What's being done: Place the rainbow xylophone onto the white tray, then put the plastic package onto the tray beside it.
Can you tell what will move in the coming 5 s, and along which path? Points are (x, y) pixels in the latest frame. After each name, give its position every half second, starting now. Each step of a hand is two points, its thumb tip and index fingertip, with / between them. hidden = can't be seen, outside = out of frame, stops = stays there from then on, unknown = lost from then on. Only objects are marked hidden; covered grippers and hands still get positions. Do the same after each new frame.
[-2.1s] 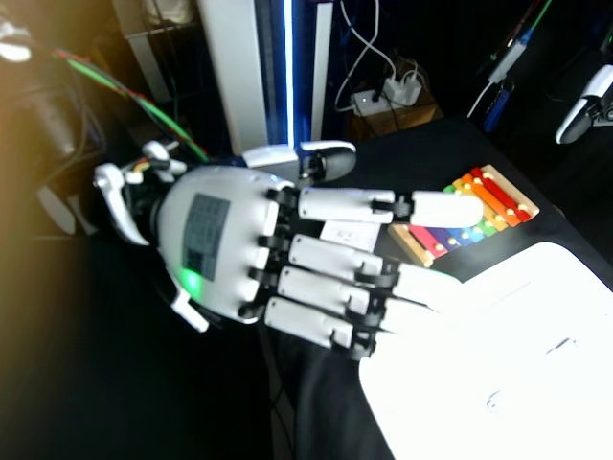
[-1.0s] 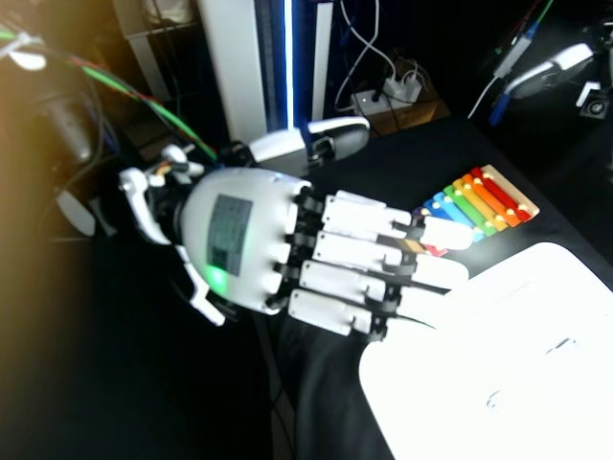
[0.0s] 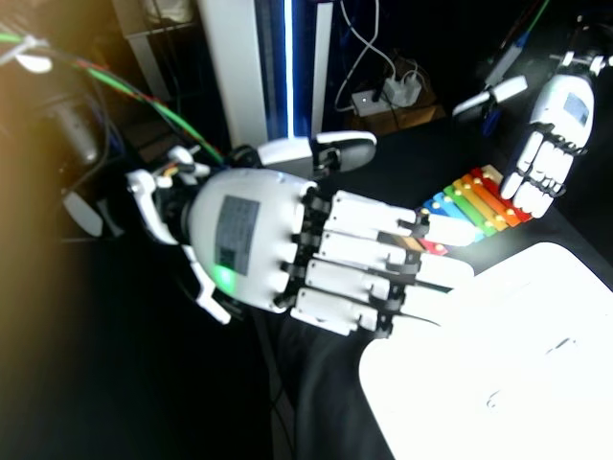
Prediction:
left robot hand: (374, 146)/(476, 233) (375, 149)/(476, 229) (377, 151)/(476, 228) (375, 154)/(474, 229) (374, 157)/(474, 227) (374, 156)/(474, 225) (375, 151)/(476, 221) (377, 147)/(479, 218) stops
right robot hand: (454, 115)/(504, 196) (449, 128)/(494, 213) (449, 132)/(493, 218) (450, 139)/(494, 226) (451, 148)/(495, 233) (451, 154)/(495, 236) (452, 158)/(494, 237) (458, 165)/(493, 237) (461, 168)/(490, 236) stops

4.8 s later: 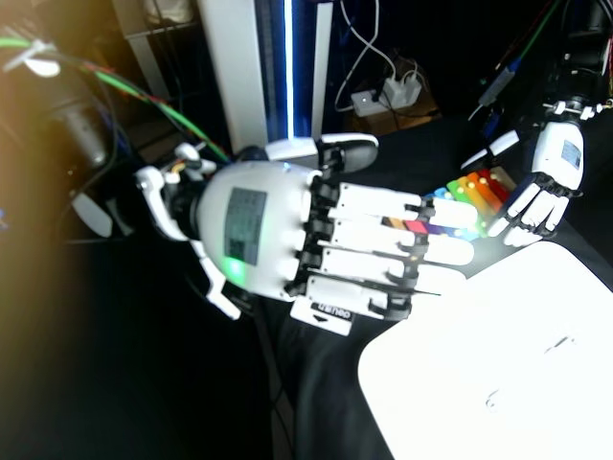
rainbow xylophone: (466, 216) (466, 216) (465, 216) (461, 211) (458, 201) (461, 198) (467, 198) (475, 200) (475, 202) (473, 208) (474, 214)
left robot hand: (377, 148)/(477, 216) (377, 149)/(476, 216) (376, 150)/(476, 214) (376, 152)/(475, 212) (377, 152)/(477, 210) (376, 155)/(476, 210) (374, 162)/(474, 210) stops
right robot hand: (462, 169)/(489, 235) (460, 169)/(489, 231) (458, 169)/(493, 212) (456, 164)/(497, 201) (453, 154)/(498, 196) (455, 151)/(502, 192) (459, 152)/(503, 187) (466, 154)/(510, 179) (469, 158)/(508, 185) (479, 166)/(507, 205) (471, 163)/(515, 223)

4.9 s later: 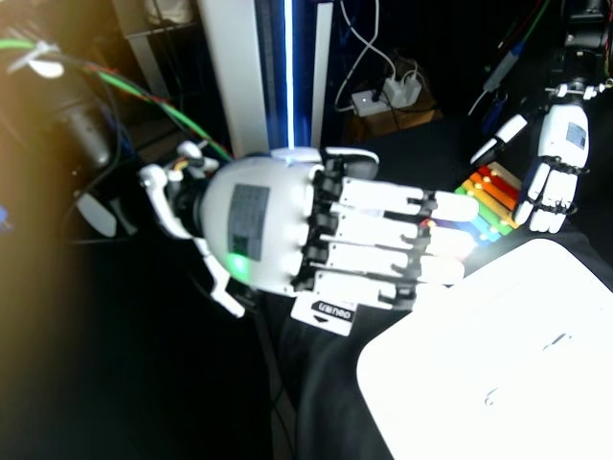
rainbow xylophone: (474, 214) (474, 214) (474, 214) (474, 213) (475, 211) (476, 212) (480, 212) (486, 209) (493, 207) (518, 221) (541, 238)
left robot hand: (378, 162)/(478, 208) (378, 161)/(478, 209) (377, 162)/(479, 209) (378, 165)/(479, 207) (379, 167)/(479, 204) (377, 171)/(477, 205) (376, 174)/(475, 205) (375, 176)/(475, 204) stops
right robot hand: (472, 163)/(517, 222) (464, 163)/(506, 224) (458, 165)/(496, 227) (461, 169)/(491, 230) (463, 169)/(491, 225) (465, 171)/(497, 209) (468, 170)/(505, 195) (473, 165)/(514, 186) (478, 160)/(524, 176) (491, 168)/(553, 189) (504, 178)/(580, 205)

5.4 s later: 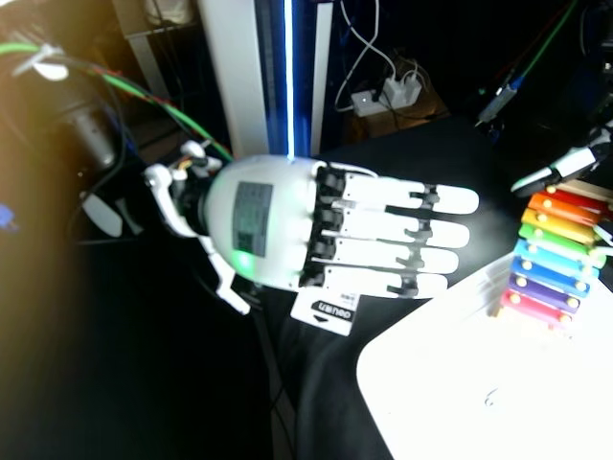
rainbow xylophone: (555, 257) (565, 275) (568, 292) (574, 306) (577, 323) (572, 334) stops
left robot hand: (377, 178)/(478, 200) (378, 178)/(477, 199) (376, 179)/(478, 194) (377, 179)/(479, 191) (378, 178)/(480, 190) (378, 175)/(481, 187) (377, 171)/(482, 184) (379, 160)/(486, 177) (362, 162)/(471, 193) (333, 174)/(443, 225) (327, 175)/(429, 232)
right robot hand: (512, 191)/(596, 228) (517, 209)/(602, 252) (524, 225)/(607, 273) (530, 238)/(605, 289) (537, 255)/(608, 304) (539, 268)/(611, 317) (533, 260)/(611, 315) (528, 244)/(611, 306) (530, 223)/(611, 286) (535, 196)/(611, 259) (534, 182)/(611, 245)

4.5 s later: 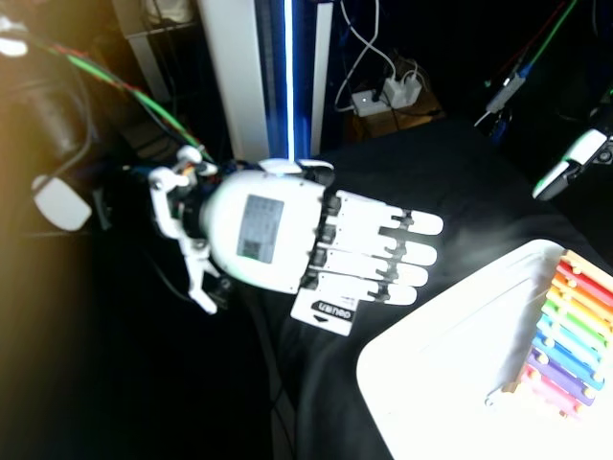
left robot hand: (333, 174)/(443, 225) (327, 175)/(429, 232) (321, 175)/(417, 236) (316, 172)/(408, 236) (308, 180)/(397, 246) (317, 198)/(403, 265) (323, 197)/(412, 263) (327, 191)/(421, 255) (331, 186)/(429, 247) (325, 171)/(425, 227) (319, 162)/(417, 218)
right robot hand: (535, 196)/(611, 259) (534, 182)/(611, 245) (533, 170)/(611, 235) (533, 170)/(611, 234) (533, 171)/(611, 235) (534, 173)/(611, 237) (533, 173)/(611, 237) (530, 173)/(611, 237) stops

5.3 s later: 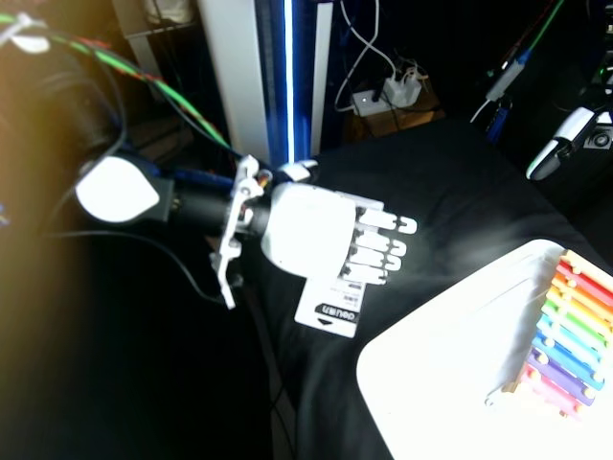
left robot hand: (317, 167)/(416, 226) (315, 189)/(412, 243) (312, 205)/(408, 255) (310, 213)/(400, 259) (308, 224)/(387, 264) (310, 232)/(386, 267) (315, 238)/(387, 269) (321, 246)/(385, 269) (321, 247)/(379, 270) (325, 246)/(383, 270) (342, 241)/(404, 266)

